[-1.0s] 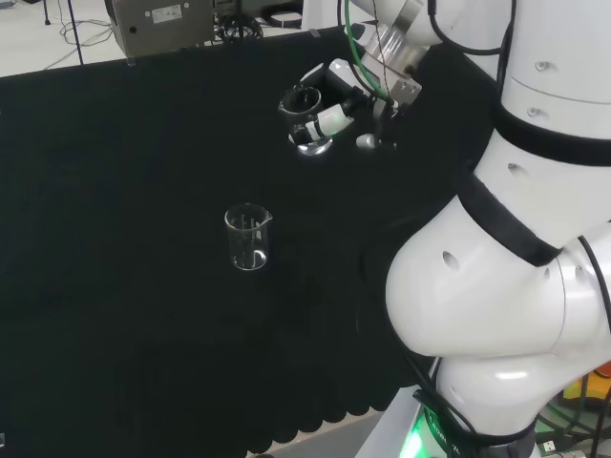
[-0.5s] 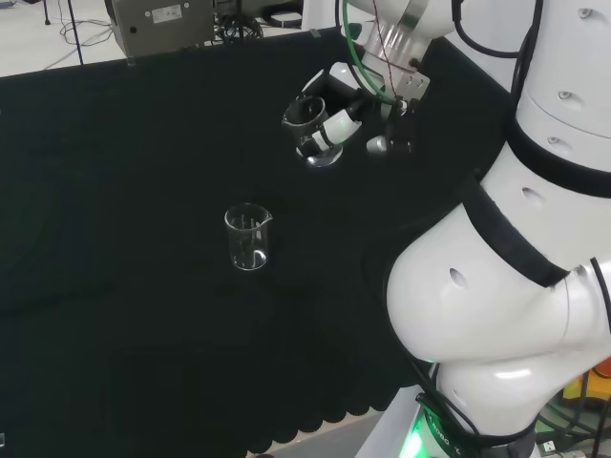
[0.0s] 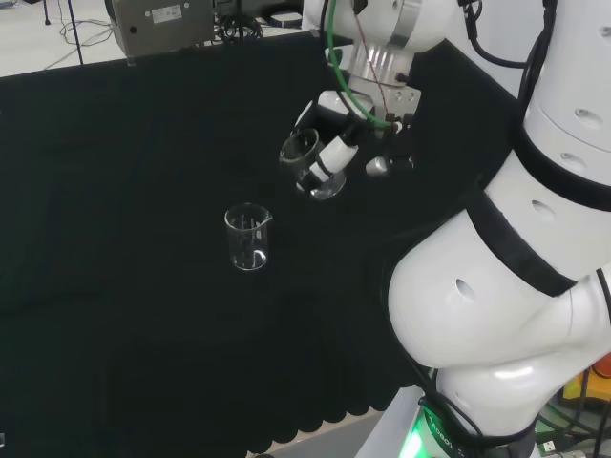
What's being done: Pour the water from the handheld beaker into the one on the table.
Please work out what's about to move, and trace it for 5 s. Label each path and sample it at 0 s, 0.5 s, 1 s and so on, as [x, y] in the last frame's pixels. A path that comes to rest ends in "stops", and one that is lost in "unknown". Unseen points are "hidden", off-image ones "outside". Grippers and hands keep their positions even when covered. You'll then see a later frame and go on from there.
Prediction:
clear glass beaker: [312, 164] [303, 176] [295, 187] [294, 194] [291, 197] [288, 196] [285, 195] [283, 195] stops
robot's hand: [303, 171] [292, 200] [288, 208] [290, 201] [284, 209] [284, 205] [281, 204] [279, 205] [281, 203] [280, 203] [276, 201]

